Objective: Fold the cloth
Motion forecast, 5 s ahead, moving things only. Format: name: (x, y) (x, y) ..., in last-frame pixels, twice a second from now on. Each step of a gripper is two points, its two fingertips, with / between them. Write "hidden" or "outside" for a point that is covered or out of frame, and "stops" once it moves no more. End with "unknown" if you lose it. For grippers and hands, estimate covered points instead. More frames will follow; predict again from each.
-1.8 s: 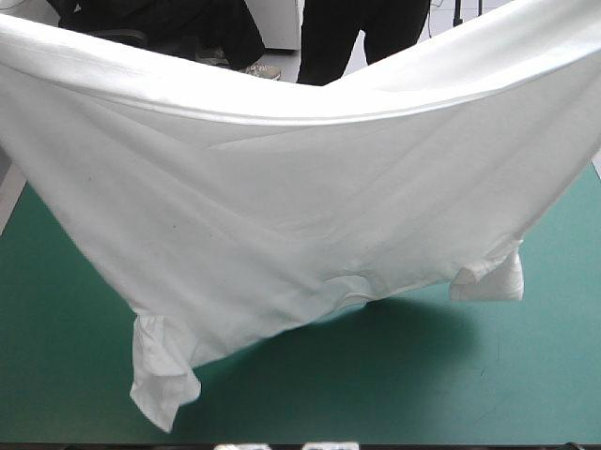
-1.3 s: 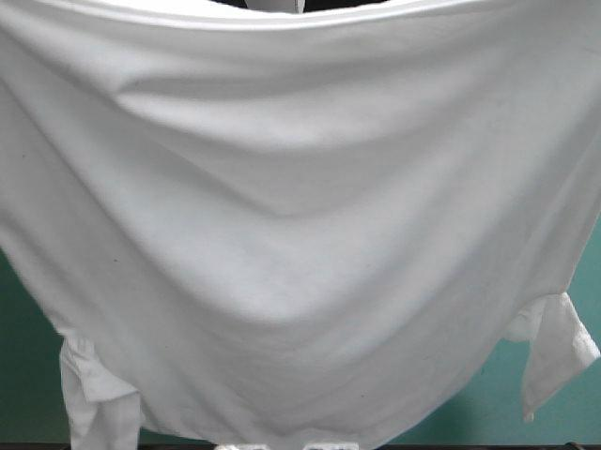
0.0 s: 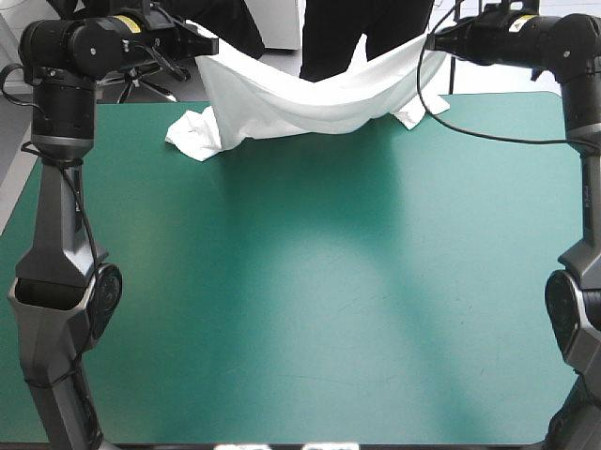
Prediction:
white T-shirt: (300, 98) (318, 158) (317, 197) (316, 235) (316, 243) (316, 251) stops
left gripper: (186, 26)/(190, 28) (169, 156)/(173, 156) (164, 253)/(167, 254) (158, 349)/(162, 350) (152, 362)/(166, 360) (146, 373)/(171, 369) (146, 294)/(177, 284) (155, 209)/(186, 205) (163, 217)/(191, 214) (173, 227)/(192, 224) (181, 224)/(186, 224)
right gripper: (436, 39)/(439, 38) (463, 189)/(467, 188) (464, 267)/(468, 267) (464, 343)/(469, 344) (474, 362)/(490, 361) (485, 378)/(513, 377) (484, 299)/(516, 296) (465, 232)/(497, 229) (456, 226)/(488, 221) (445, 222)/(476, 218) (430, 219)/(457, 216)

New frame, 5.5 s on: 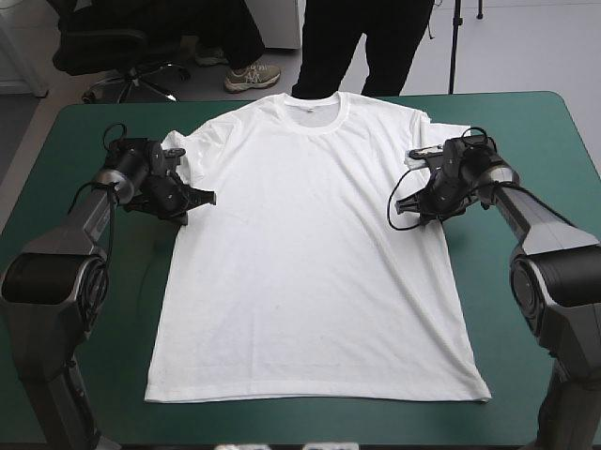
white T-shirt: (316, 251) (316, 248) (316, 242) (312, 231) (300, 218) (287, 204) (295, 152) (312, 129) (319, 175) (318, 213) (317, 236)
left gripper: (181, 224)/(186, 224) (181, 211)/(186, 211) (172, 189)/(177, 189) (143, 148)/(148, 149) (100, 112)/(105, 113) (57, 77)/(63, 77) (114, 36)/(119, 36) (168, 87)/(172, 88) (173, 185)/(177, 185) (173, 266)/(178, 265) (157, 274)/(172, 271)
right gripper: (422, 225)/(442, 222) (435, 213)/(440, 212) (445, 177)/(450, 176) (465, 132)/(470, 132) (488, 101)/(493, 101) (511, 70)/(516, 70) (470, 48)/(476, 48) (460, 80)/(465, 80) (454, 178)/(459, 178) (458, 257)/(463, 257) (472, 272)/(490, 269)

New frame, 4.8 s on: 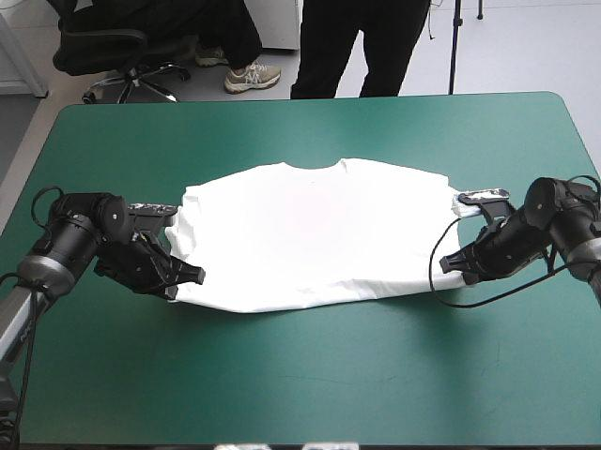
left gripper: (170, 298)/(175, 297) (144, 250)/(170, 244) (143, 228)/(168, 228) (151, 232)/(176, 230) (166, 243)/(187, 239) (178, 229)/(183, 228) (233, 231)/(237, 231) (229, 238)/(242, 238) (217, 190)/(245, 191) (204, 177)/(230, 173) (195, 170)/(220, 162)
right gripper: (465, 283)/(470, 283) (479, 260)/(511, 254) (483, 249)/(516, 243) (470, 251)/(503, 243) (455, 259)/(487, 248) (455, 259)/(487, 248) (456, 260)/(487, 249) (460, 256)/(491, 246) (444, 229)/(474, 223) (443, 223)/(471, 221) (443, 219)/(466, 220)

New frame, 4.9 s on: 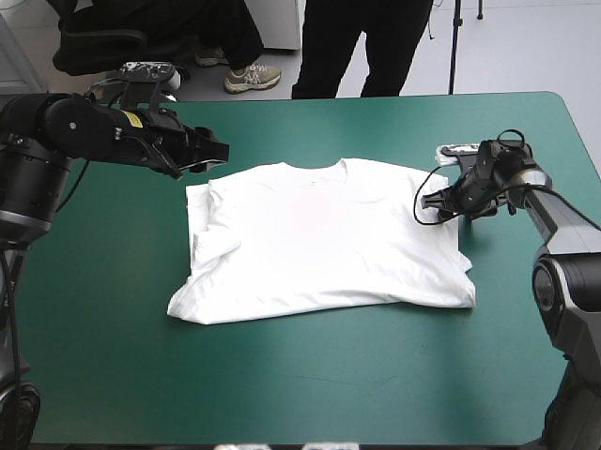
left gripper: (195, 170)/(221, 162) (192, 171)/(218, 163) (190, 171)/(215, 164) (174, 217)/(200, 209) (159, 263)/(185, 254) (160, 293)/(184, 288) (165, 308)/(195, 308) (172, 313)/(200, 315) (189, 315)/(197, 316) (192, 316)/(197, 316) (187, 310)/(193, 310)
right gripper: (442, 220)/(468, 221) (446, 211)/(451, 212) (396, 226)/(401, 227) (427, 215)/(444, 213) (459, 203)/(486, 200) (487, 245)/(519, 241) (502, 295)/(534, 292) (494, 300)/(525, 297) (471, 302)/(501, 298) (454, 305)/(482, 301) (452, 306)/(472, 305)

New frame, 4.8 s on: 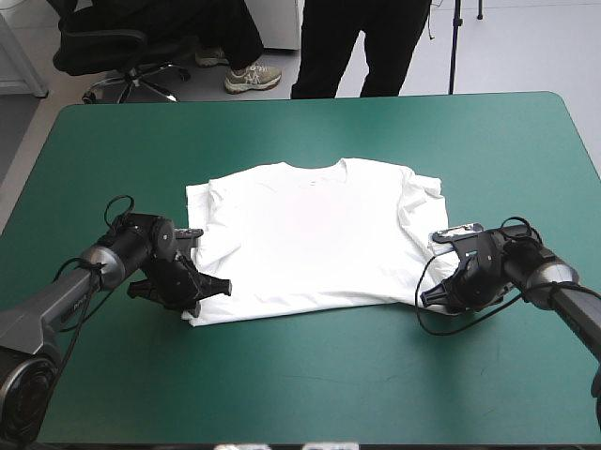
white T-shirt: (321, 239) (319, 241) (316, 211) (315, 203) (315, 202) (315, 202) (315, 202) (315, 202) (314, 201) (313, 201) (310, 197)
left gripper: (192, 316)/(197, 316) (180, 299)/(185, 299) (180, 218)/(185, 218) (198, 195)/(203, 194) (182, 202)/(204, 197) (203, 185)/(230, 180) (260, 189)/(283, 187) (297, 205)/(307, 204) (305, 211)/(310, 210) stops
right gripper: (448, 312)/(473, 311) (461, 294)/(469, 293) (452, 203)/(457, 202) (431, 178)/(437, 178) (434, 180)/(457, 178) (476, 170)/(505, 168) (490, 174)/(516, 173) (469, 192)/(491, 189) (448, 200)/(464, 199) (429, 205)/(437, 206) (413, 186)/(416, 189)

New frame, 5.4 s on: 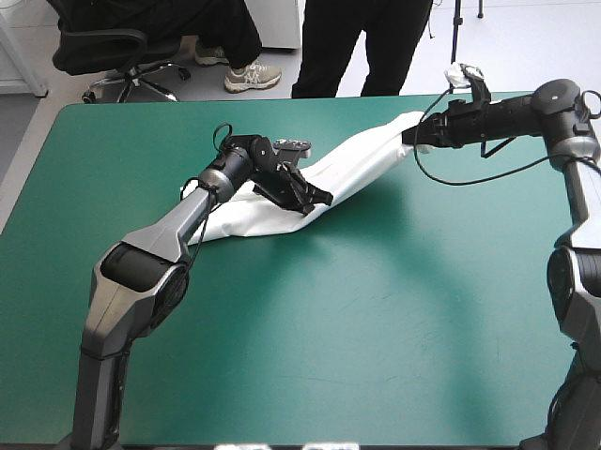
white T-shirt: (305, 188) (282, 197) (265, 203) (258, 205) (251, 208) (250, 208) (253, 209) (361, 207) (417, 223) (474, 240) (511, 250)
left gripper: (305, 214)/(311, 213) (256, 164)/(262, 163) (225, 136)/(231, 135) (216, 134)/(222, 133) (207, 132)/(213, 131) (208, 131)/(214, 130) (208, 131)/(214, 130) (208, 131)/(214, 130) (206, 131)/(212, 130) stops
right gripper: (404, 138)/(407, 141) (332, 158)/(336, 161) (298, 173)/(304, 176) (308, 180)/(321, 182) (318, 187)/(338, 189) (295, 205)/(313, 208) (297, 207)/(301, 211) (406, 210)/(410, 212) (459, 224)/(470, 226) (511, 238)/(530, 239) (546, 247)/(568, 248)

